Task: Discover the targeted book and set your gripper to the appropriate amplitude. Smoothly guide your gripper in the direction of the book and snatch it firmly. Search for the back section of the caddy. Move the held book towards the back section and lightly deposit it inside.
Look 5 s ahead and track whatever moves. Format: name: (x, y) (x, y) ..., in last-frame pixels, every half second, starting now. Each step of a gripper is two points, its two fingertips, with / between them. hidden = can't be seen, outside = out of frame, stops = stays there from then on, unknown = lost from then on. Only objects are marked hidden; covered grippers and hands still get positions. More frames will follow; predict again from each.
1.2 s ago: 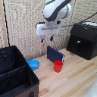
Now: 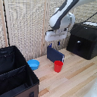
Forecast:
dark blue book: (55, 55) (55, 56) (55, 56) (55, 56) (58, 53) (61, 44) (61, 38) (61, 34) (60, 29) (58, 23) (52, 21)
red plastic cup: (58, 66) (58, 66) (58, 66) (57, 67) (54, 68) stops
gripper: (59, 44)/(52, 46) (59, 49)/(52, 51) (59, 53)/(52, 54) (56, 54)/(53, 55) (59, 50)/(57, 50) (62, 40)/(60, 40) (62, 33)/(60, 33) (63, 31)/(61, 30) (62, 27)/(60, 26) (61, 21)/(59, 20) (55, 19)/(53, 18)

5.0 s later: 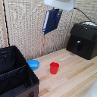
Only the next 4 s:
dark blue book: (52, 21) (43, 21) (35, 21) (27, 27) (18, 33) (10, 39) (3, 45) (2, 51) (4, 55)
gripper: (55, 19)/(53, 18) (44, 20)/(42, 19) (38, 19)/(36, 18) (34, 19)/(32, 18) (25, 26)/(23, 25) (16, 32)/(13, 31) (6, 39)/(3, 38) (3, 46)/(1, 45) unknown

